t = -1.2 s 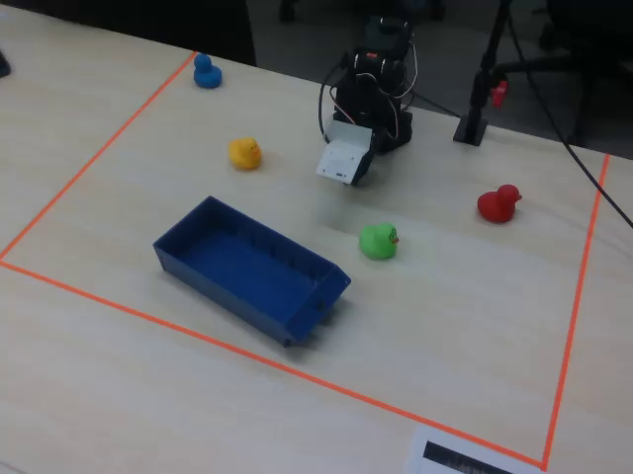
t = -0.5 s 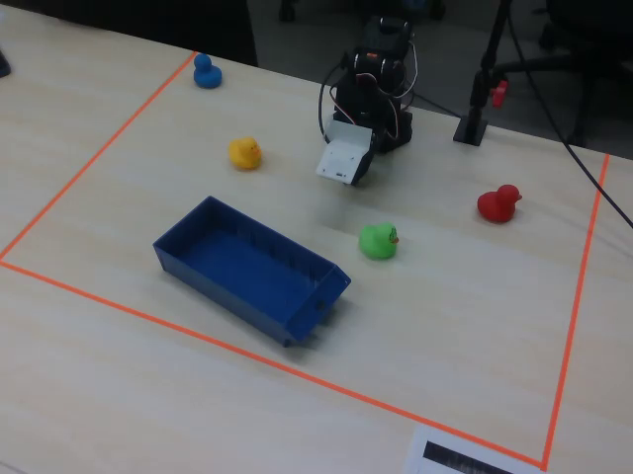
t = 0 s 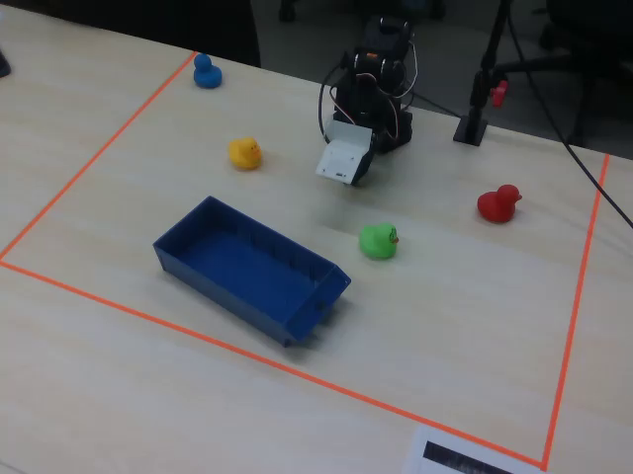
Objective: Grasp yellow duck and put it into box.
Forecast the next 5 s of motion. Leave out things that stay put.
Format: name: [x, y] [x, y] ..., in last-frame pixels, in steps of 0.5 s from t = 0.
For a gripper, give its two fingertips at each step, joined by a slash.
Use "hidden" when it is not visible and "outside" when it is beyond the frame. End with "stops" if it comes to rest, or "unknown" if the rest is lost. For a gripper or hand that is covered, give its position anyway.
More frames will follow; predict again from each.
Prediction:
yellow rubber duck: [245, 154] [245, 154] [245, 154] [245, 154] [245, 154] [245, 154] [245, 154] [245, 154] [244, 153] [235, 144] [229, 142]
gripper: [347, 186]/[347, 186] [347, 186]/[347, 186] [347, 186]/[347, 186] [347, 186]/[347, 186] [345, 186]/[347, 186] [282, 176]/[287, 179] [192, 121]/[193, 135] [213, 128]/[210, 153] [232, 140]/[235, 171] [234, 148]/[236, 159] [226, 136]/[226, 139]

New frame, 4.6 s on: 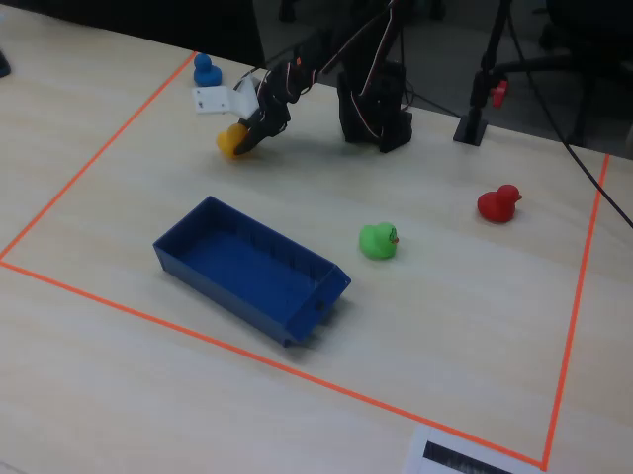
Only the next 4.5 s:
yellow rubber duck: [232, 141] [228, 143] [224, 144] [223, 180] [233, 214] [238, 230] [241, 240] [245, 251] stops
gripper: [232, 147]/[233, 152] [219, 128]/[219, 131] [228, 152]/[228, 154] [215, 192]/[216, 194] [229, 228]/[233, 230] [218, 234]/[224, 237] [223, 236]/[245, 250] [243, 165]/[243, 165] [341, 173]/[341, 174] [344, 185]/[344, 185]

